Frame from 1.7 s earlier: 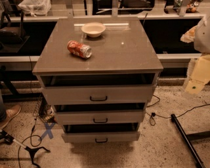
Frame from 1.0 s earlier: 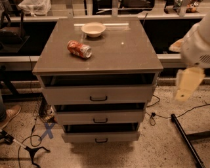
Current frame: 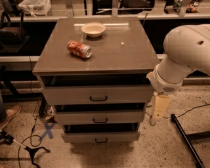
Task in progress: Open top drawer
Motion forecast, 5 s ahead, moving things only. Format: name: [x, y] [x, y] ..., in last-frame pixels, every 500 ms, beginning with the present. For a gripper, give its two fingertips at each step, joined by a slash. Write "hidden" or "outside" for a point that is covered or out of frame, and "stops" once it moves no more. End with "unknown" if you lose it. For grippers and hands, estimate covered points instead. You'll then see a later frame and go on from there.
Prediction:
grey drawer with black handle: [98, 77] [98, 77] [98, 77] [98, 77] [98, 77] [98, 78] [98, 80] [98, 83] [98, 84] [98, 86] [98, 88]
robot gripper with yellow fingers: [156, 120]/[147, 76] [149, 118]/[142, 76] [143, 116]/[137, 76] [137, 114]/[133, 77] [133, 111]/[131, 78] [131, 105]/[131, 86] [132, 103]/[132, 91] [133, 103]/[133, 93] [133, 105]/[133, 94] [134, 107]/[134, 97] [134, 110]/[134, 99]

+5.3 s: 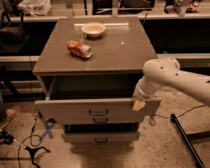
grey drawer with black handle: [98, 88] [98, 87] [98, 87] [98, 87] [98, 90] [98, 94] [98, 97] stops
robot gripper with yellow fingers: [134, 110]/[134, 99] [135, 113]/[135, 97] [138, 120]/[136, 89] [138, 125]/[133, 90] [138, 126]/[133, 95] [138, 124]/[134, 103] [138, 122]/[135, 111] [139, 123]/[137, 112] [140, 124]/[137, 110] [140, 124]/[138, 108] [141, 124]/[138, 106]

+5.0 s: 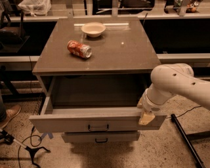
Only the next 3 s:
grey drawer with black handle: [98, 97] [98, 97] [98, 97] [98, 100] [98, 106] [98, 110] [98, 112]
robot gripper with yellow fingers: [141, 124]/[138, 106] [143, 131]/[138, 107] [144, 138]/[137, 109] [145, 140]/[138, 113] [144, 135]/[140, 122] [154, 150]/[144, 116] [157, 156]/[145, 110]

